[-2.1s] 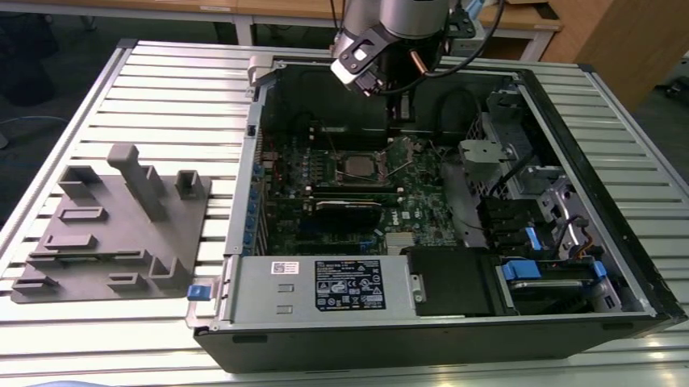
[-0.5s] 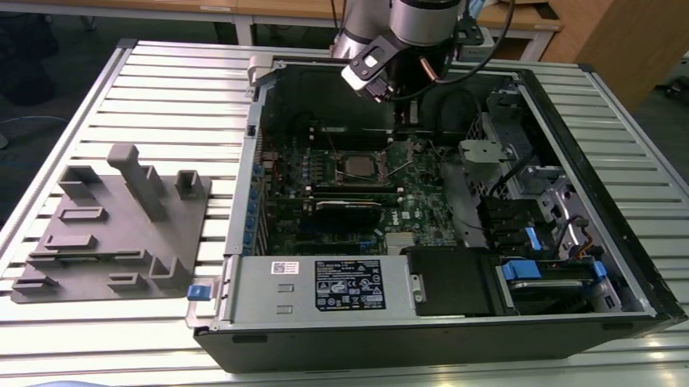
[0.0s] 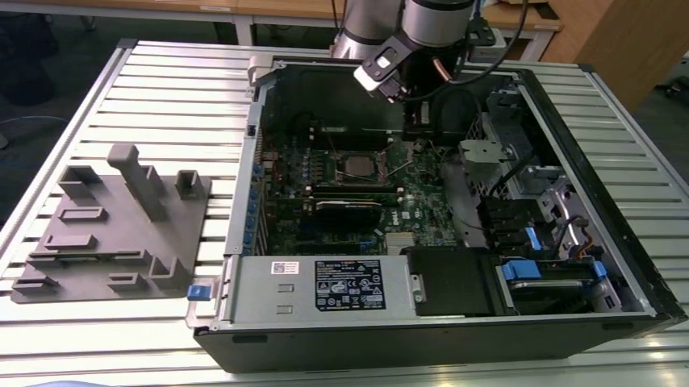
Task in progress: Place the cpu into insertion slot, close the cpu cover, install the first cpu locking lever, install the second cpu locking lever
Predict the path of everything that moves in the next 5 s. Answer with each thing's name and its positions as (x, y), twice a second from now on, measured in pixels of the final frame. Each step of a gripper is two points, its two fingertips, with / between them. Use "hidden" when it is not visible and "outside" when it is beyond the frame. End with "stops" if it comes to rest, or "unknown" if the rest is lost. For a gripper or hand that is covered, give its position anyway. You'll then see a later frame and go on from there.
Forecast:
gripper: (410, 140)/(410, 140) (418, 140)/(418, 140) (424, 141)/(424, 141) (426, 144)/(426, 144) (426, 146)/(426, 145) (426, 146)/(426, 145) (423, 146)/(423, 146) stops

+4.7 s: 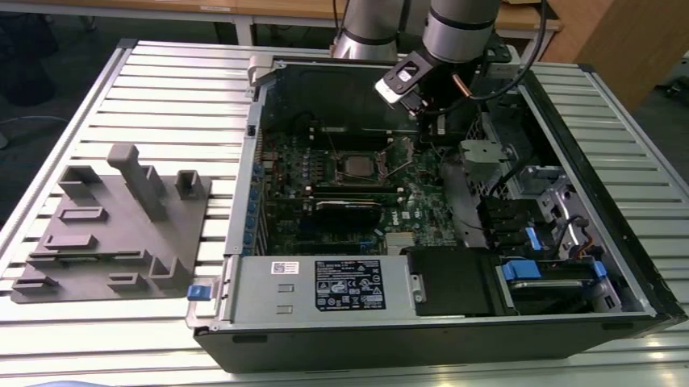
metal cpu cover: (399, 156) (399, 156) (397, 154) (393, 152) (382, 156) (371, 160) (360, 164) stops
gripper: (422, 149)/(422, 149) (421, 151)/(421, 150) (419, 151)/(419, 151) (409, 151)/(409, 150) (398, 150)/(398, 150) (388, 150)/(388, 150) (387, 150)/(387, 150) (382, 151)/(382, 150) (378, 151)/(378, 151) stops

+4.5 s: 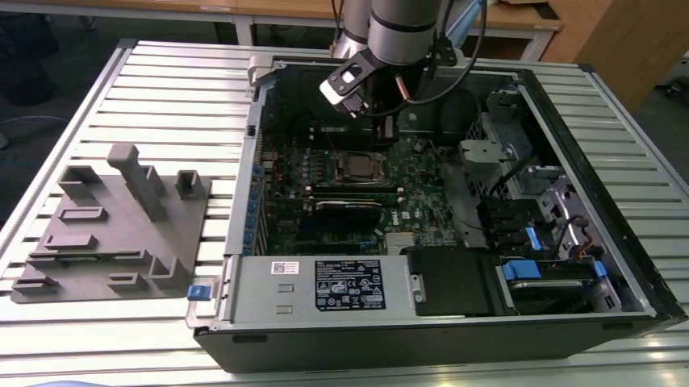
gripper: (378, 151)/(378, 151) (373, 152)/(373, 151) (366, 153)/(366, 153) stops

